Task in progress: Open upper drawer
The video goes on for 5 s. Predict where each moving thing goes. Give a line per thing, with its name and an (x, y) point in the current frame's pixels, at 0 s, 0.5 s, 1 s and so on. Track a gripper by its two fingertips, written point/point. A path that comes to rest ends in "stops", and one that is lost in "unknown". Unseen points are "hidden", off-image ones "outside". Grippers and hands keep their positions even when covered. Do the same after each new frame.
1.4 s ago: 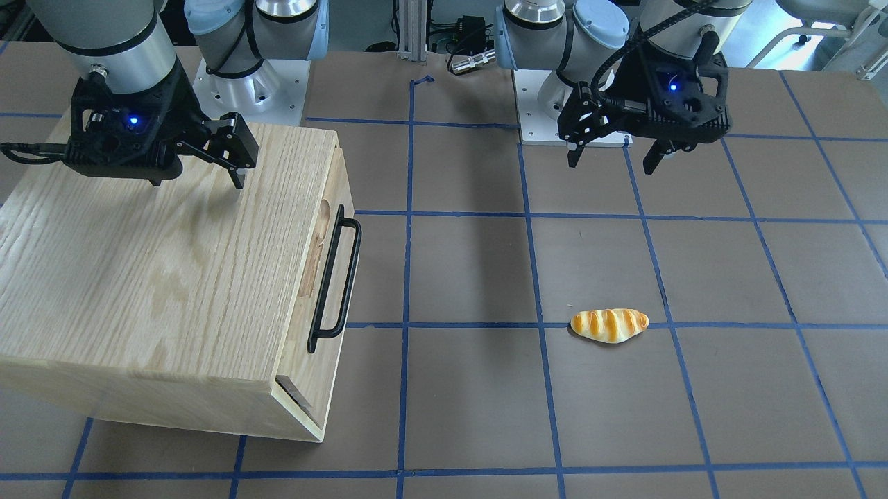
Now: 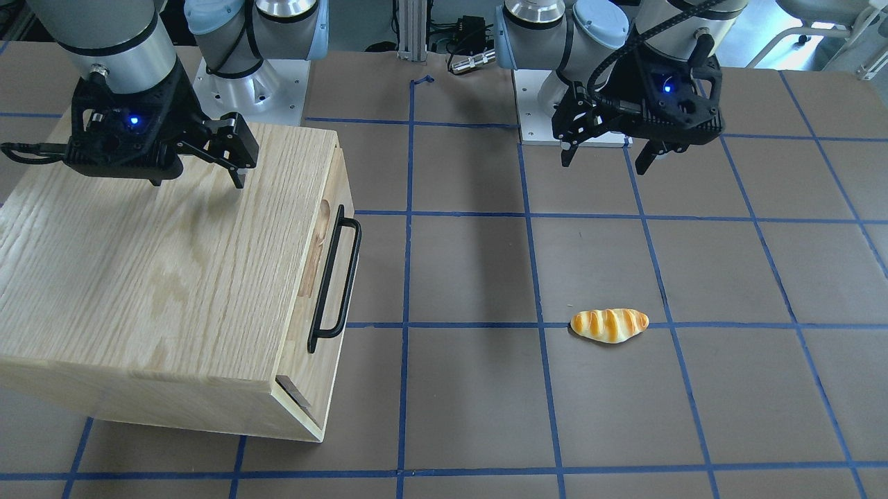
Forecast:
wooden upper drawer with black handle: (241, 286) (241, 286) (241, 286) (241, 286) (241, 286) (242, 286) (250, 286) (257, 286) (267, 286) (290, 286) (316, 287)
robot's left gripper: (636, 169)/(568, 163) (644, 168)/(575, 163) (611, 200)/(548, 199) (490, 254)/(433, 255) (420, 265)/(362, 264) (398, 270)/(340, 266) (396, 274)/(338, 270) (400, 278)/(342, 272) (425, 285)/(366, 277) (456, 289)/(397, 281) (482, 294)/(423, 287)

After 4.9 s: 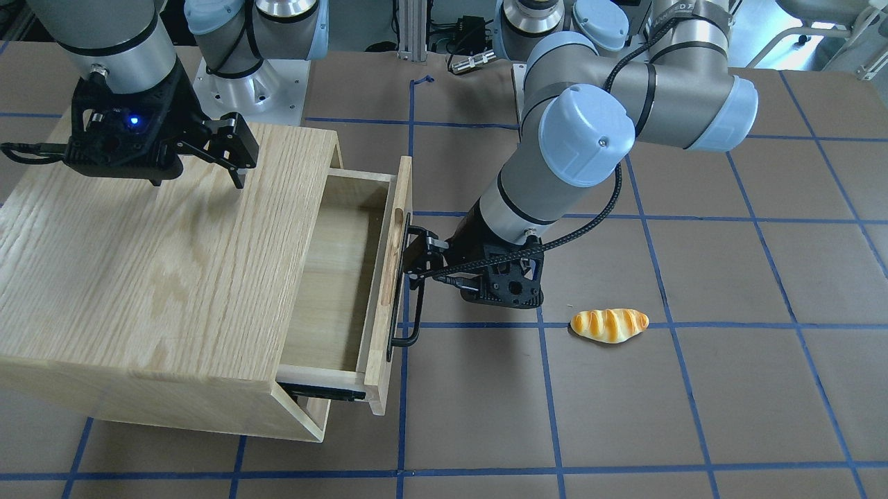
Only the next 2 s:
wooden upper drawer with black handle: (308, 287) (340, 288) (354, 288) (359, 288) (363, 288)
robot's left gripper: (474, 292)/(415, 286) (509, 296)/(451, 291) (529, 293)/(472, 289) (537, 273)/(478, 267) (603, 210)/(537, 205)

